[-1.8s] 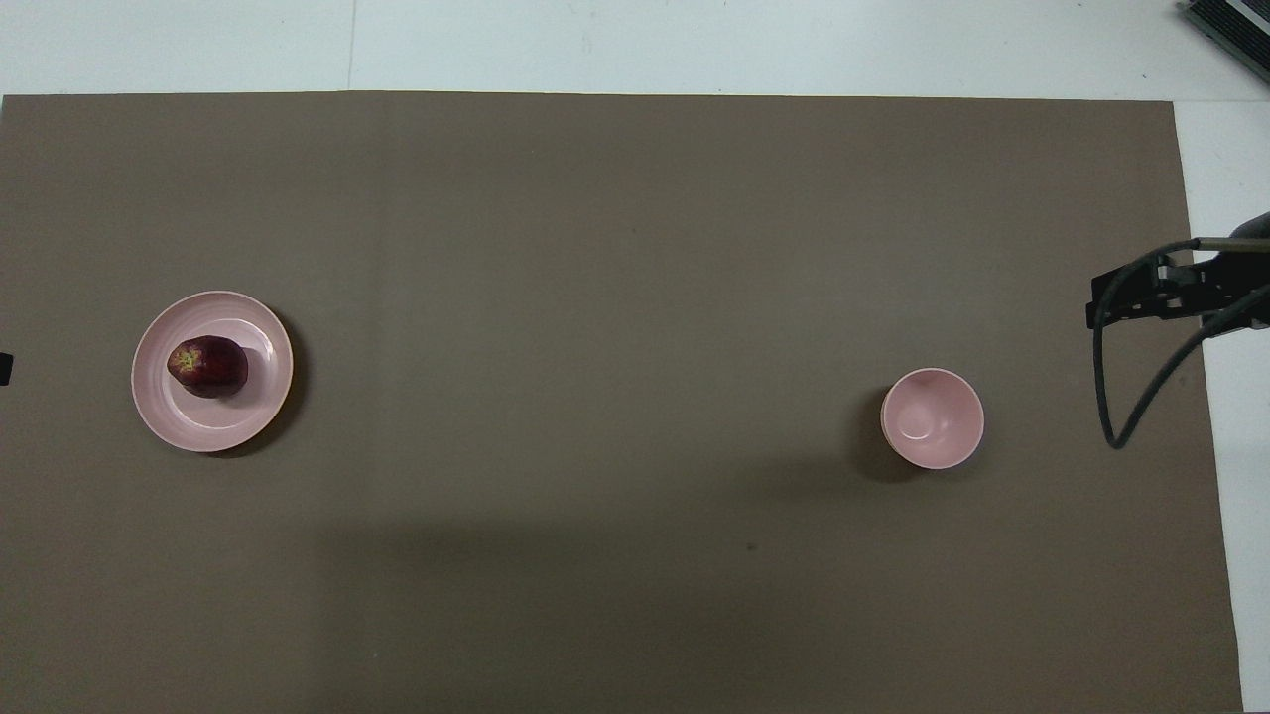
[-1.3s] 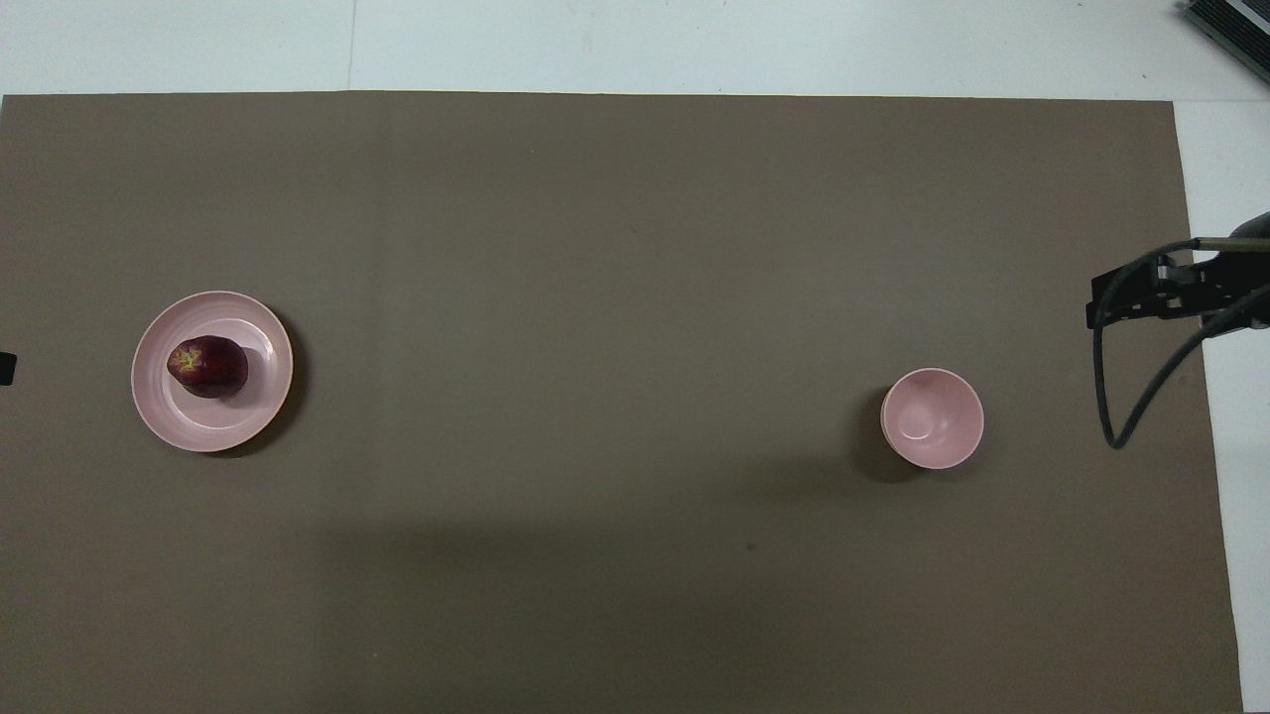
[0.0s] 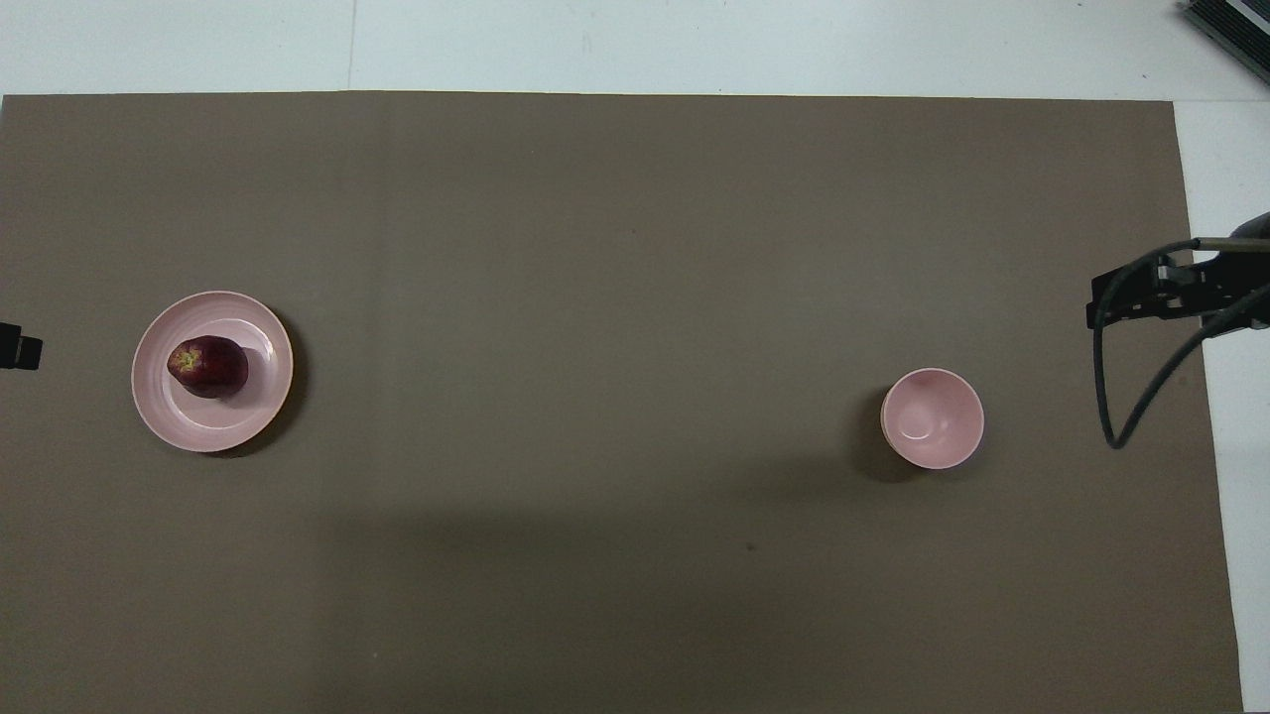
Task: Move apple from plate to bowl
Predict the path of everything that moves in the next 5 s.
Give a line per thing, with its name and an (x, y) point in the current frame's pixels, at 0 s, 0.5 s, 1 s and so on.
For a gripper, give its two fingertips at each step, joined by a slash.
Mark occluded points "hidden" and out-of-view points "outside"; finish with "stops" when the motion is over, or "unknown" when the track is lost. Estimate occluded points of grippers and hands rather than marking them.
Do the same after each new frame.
dark red apple: (206, 365) (206, 365) (206, 365) (206, 365) (206, 365) (206, 365) (219, 368) (304, 387) (464, 392) (579, 391) (609, 380)
robot's left gripper: (24, 352)/outside (61, 340)/outside (152, 342)/(59, 333) (201, 353)/(120, 345) (220, 356)/(145, 351) (220, 353)/(171, 350) (230, 356)/(181, 351) (318, 372)/(270, 368) (507, 398)/(458, 402) (598, 364)/(550, 375) (621, 364)/(572, 376)
robot's right gripper: (1200, 326)/(1094, 317) (1200, 326)/(1094, 317) (1200, 326)/(1094, 317) (1200, 326)/(1094, 317) (1200, 326)/(1094, 317) (1200, 326)/(1094, 317) (1197, 326)/(1092, 318) (1062, 365)/(974, 344) (856, 392)/(794, 332) (726, 396)/(689, 317) (671, 409)/(640, 324)

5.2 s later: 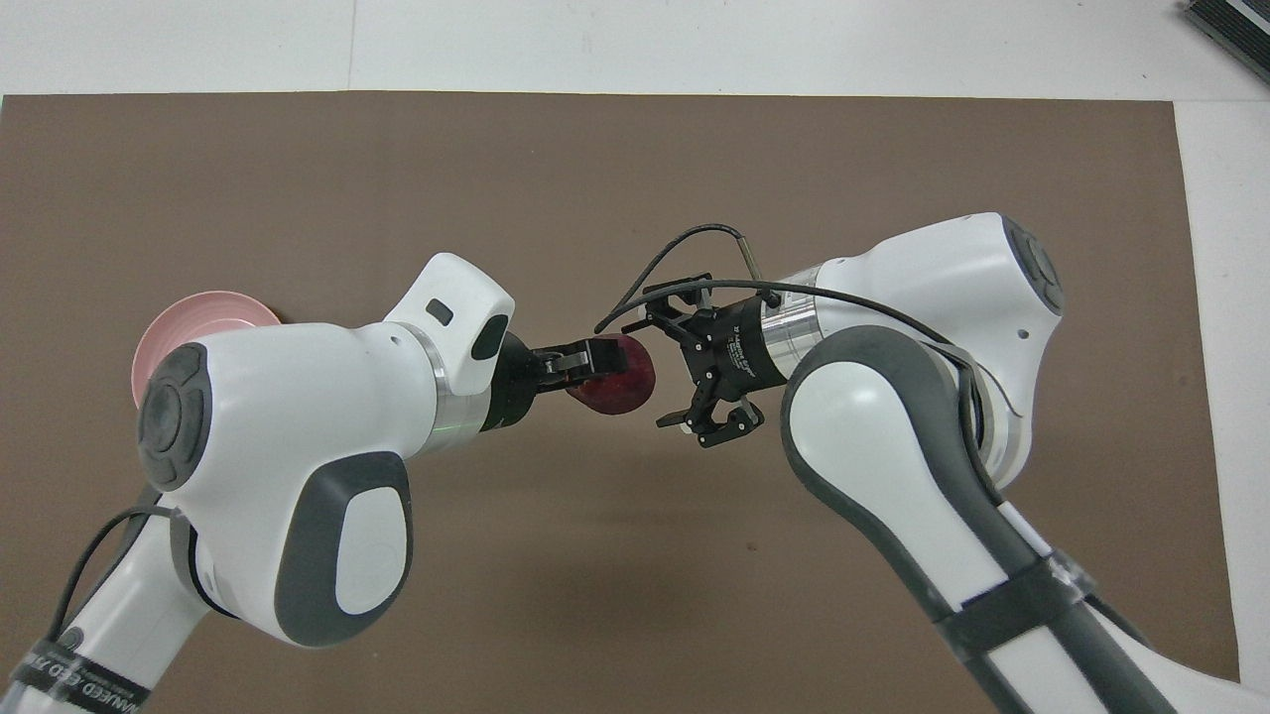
dark red apple: (609, 373) (607, 373) (603, 375) (593, 383) (667, 361) (818, 349) (905, 378) (938, 423) stops
robot's left gripper: (619, 354)/(571, 367) (619, 354)/(570, 367) (616, 352)/(567, 366) (624, 345)/(552, 366) (619, 346)/(546, 368) (548, 387)/(474, 403) (427, 380)/(346, 382) (298, 333)/(205, 324) (153, 300)/(39, 289) (42, 334)/outside (45, 334)/outside
robot's right gripper: (661, 418)/(629, 334) (648, 408)/(625, 335) (642, 401)/(624, 342) (631, 407)/(613, 353) (703, 382)/(683, 333) (850, 350)/(814, 318) (945, 370)/(901, 348) (969, 415)/(922, 393) (1023, 346)/(946, 334) (1118, 313)/(1025, 312) (1218, 340)/(1106, 335)

